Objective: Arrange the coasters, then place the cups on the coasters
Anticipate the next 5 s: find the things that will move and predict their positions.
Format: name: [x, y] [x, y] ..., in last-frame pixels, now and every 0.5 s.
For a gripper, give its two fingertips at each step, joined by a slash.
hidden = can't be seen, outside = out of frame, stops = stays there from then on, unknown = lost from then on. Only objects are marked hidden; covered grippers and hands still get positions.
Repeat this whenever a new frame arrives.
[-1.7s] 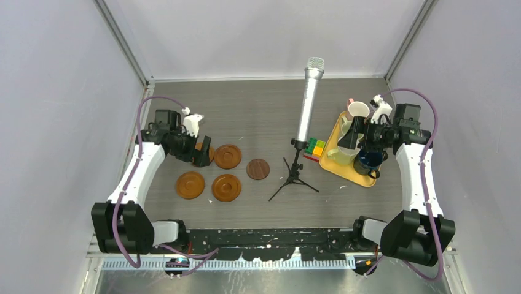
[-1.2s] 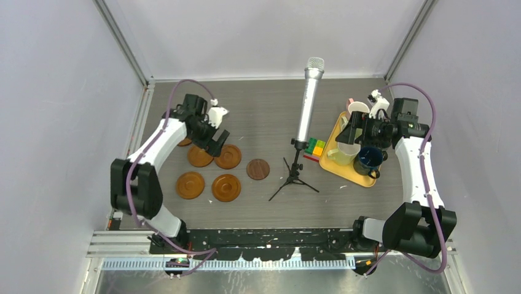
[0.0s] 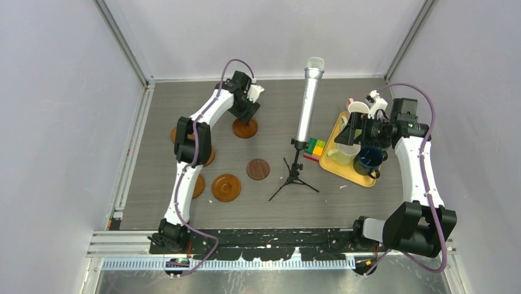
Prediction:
orange-brown wooden coaster: [245, 128] [254, 118] [259, 112] [259, 111] [259, 111] [259, 111] [259, 111] [259, 111] [260, 111] [267, 109] [269, 109]
orange-brown wooden coaster: [201, 154] hidden hidden [201, 154] [201, 154] [202, 154] [206, 153] [218, 137] [228, 117] [238, 114] [241, 110]
robot's left gripper: [239, 117]/[248, 124] [250, 108]/[260, 115] [246, 97]/[259, 105] [206, 100]/[223, 107] [180, 150]/[195, 156] [182, 152]/[195, 156] [194, 152]/[202, 154] [211, 130]/[218, 133] [220, 113]/[226, 115] [235, 112]/[241, 114] [230, 104]/[237, 106]
robot's right gripper: [336, 140]/[353, 141] [336, 140]/[352, 141] [336, 140]/[353, 142] [335, 141]/[352, 142] [335, 138]/[351, 140] [325, 124]/[342, 124] [308, 113]/[323, 114] [308, 121]/[323, 122] [308, 121]/[324, 122] [295, 115]/[309, 115] [290, 114]/[304, 113]

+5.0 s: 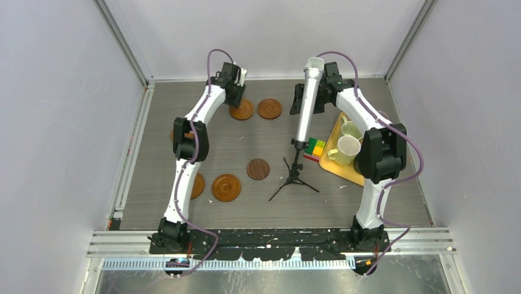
orange-brown wooden coaster: [183, 134] [183, 134] [183, 134] [183, 134] [189, 136] [216, 139] [251, 141] [241, 142] stops
robot's left gripper: [230, 104]/[237, 106] [217, 101]/[232, 105] [194, 114]/[213, 123] [163, 131]/[180, 133] [174, 132]/[184, 134] [206, 134]/[213, 138] [247, 130]/[253, 135] [242, 136]/[247, 140] [226, 135]/[232, 139] [227, 135]/[238, 142] [193, 132]/[210, 142]
robot's right gripper: [290, 113]/[304, 113] [299, 108]/[313, 108] [331, 109]/[347, 111] [329, 127]/[346, 129] stops

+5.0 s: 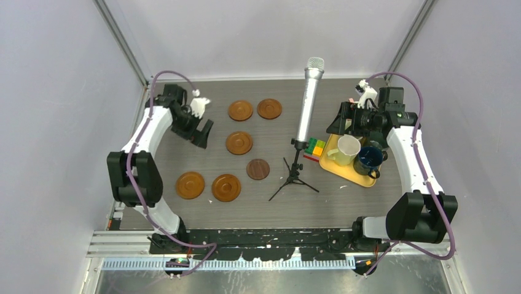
orange-brown wooden coaster: [190, 185] [190, 185] [190, 184] [194, 172] [202, 151] [204, 144] [204, 142] [204, 142] hidden hidden hidden
orange-brown wooden coaster: [226, 188] [226, 188] [226, 188] [226, 188] [226, 188] [226, 188] [226, 188] [226, 188] [226, 188] [219, 185] [204, 181]
robot's left gripper: [189, 137]/[206, 146] [173, 170]/[187, 178] [178, 177]/[188, 184] [183, 169]/[189, 171] [192, 146]/[198, 148] [193, 139]/[200, 141] [191, 137]/[202, 140] [201, 141]/[215, 150] [221, 163]/[231, 176] [213, 176]/[220, 185] [171, 174]/[179, 179]

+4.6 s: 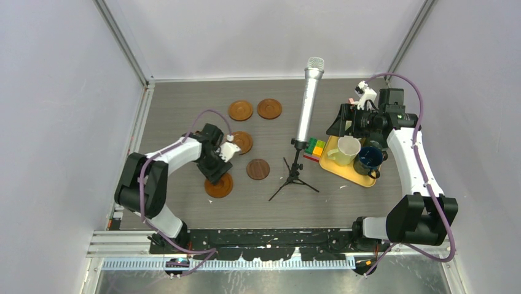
orange-brown wooden coaster: [218, 184] [201, 181] [184, 177] [170, 175] hidden [170, 175] [170, 175] [169, 175] [167, 175] [166, 175] [161, 175]
small dark wooden coaster: [258, 169] [258, 169] [258, 169] [258, 169] [258, 169] [256, 170] [230, 176] [199, 175] stops
robot's left gripper: [208, 175]/[215, 183] [166, 172]/[174, 177] [155, 167]/[167, 174] [192, 136]/[205, 148] [247, 149]/[255, 161] [252, 160]/[258, 170] [216, 170]/[221, 177] [184, 171]/[190, 177] [184, 170]/[192, 178] [171, 167]/[181, 174] [162, 173]/[173, 179]

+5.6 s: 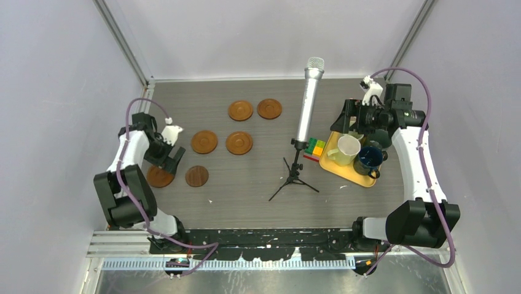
yellow tray: [356, 149] [356, 149] [356, 149] [356, 149] [356, 149] [356, 149] [355, 149] [351, 143] [345, 136] [339, 130] [337, 128]
pale yellow mug: [346, 150] [346, 150] [346, 150] [346, 150] [346, 150] [346, 150] [345, 149] [339, 142] [330, 133] [321, 124] [318, 121]
light green mug: [352, 132] [352, 132] [352, 132] [352, 132] [352, 132] [352, 132] [351, 131] [347, 126] [341, 118] [334, 111] [331, 109]
pale pink mug: [357, 112] [357, 112] [357, 112] [357, 112] [357, 112] [357, 112] [357, 111] [354, 106] [350, 101] [346, 95] [344, 94]
mauve mug: hidden hidden [377, 123] [377, 123] [377, 123] [377, 123] [376, 122] [373, 118] [368, 113] [364, 109] [361, 109]
dark green mug: [377, 141] [377, 141] [377, 141] [377, 141] [377, 141] [377, 141] [375, 140] [370, 135] [363, 130] [354, 124] [349, 123]
navy blue mug: [368, 162] [368, 162] [368, 162] [368, 162] [368, 162] [368, 162] [367, 161] [361, 155] [351, 147] [340, 140] [334, 138]
multicoloured toy block: [314, 149] [314, 149] [314, 149] [314, 149] [314, 149] [314, 149] [313, 148] [307, 145] [300, 141] [294, 139] [294, 138]
robot's left gripper: [156, 163]/[175, 173] [173, 147]/[190, 158] [219, 135]/[232, 148] [225, 135]/[239, 146] [227, 133]/[241, 144] [228, 135]/[241, 146] [228, 136]/[242, 147] [229, 138]/[242, 148] [229, 138]/[243, 147] [231, 133]/[245, 143] [255, 108]/[264, 123]
robot's right gripper: [332, 128]/[349, 128] [341, 133]/[361, 130] [355, 149]/[375, 146] [389, 163]/[402, 169] [389, 160]/[397, 167] [382, 163]/[387, 168] [377, 163]/[379, 165] [371, 159]/[373, 161] [361, 152]/[362, 154] [348, 147]/[348, 148] [345, 144]/[351, 150]

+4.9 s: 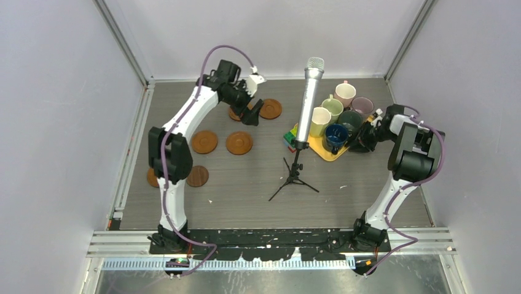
pale yellow mug: [318, 121] [318, 121] [317, 121] [318, 122] [318, 122] [318, 120] [300, 103] [280, 89] [273, 96] [270, 98] [269, 98]
robot's left gripper: [248, 110]/[258, 124] [279, 110]/[284, 128] [295, 109]/[299, 128] [301, 113]/[303, 127] [303, 119]/[304, 123] [303, 121]/[304, 124] [290, 111]/[292, 113] [265, 95]/[267, 97] [259, 103]/[261, 105] stops
robot's right gripper: [345, 145]/[348, 149] [356, 137]/[364, 145] [359, 130]/[366, 138] [359, 131]/[366, 139] [363, 130]/[369, 139] [363, 130]/[368, 138] [363, 130]/[368, 138] [363, 126]/[369, 135] [358, 130]/[365, 138] stops

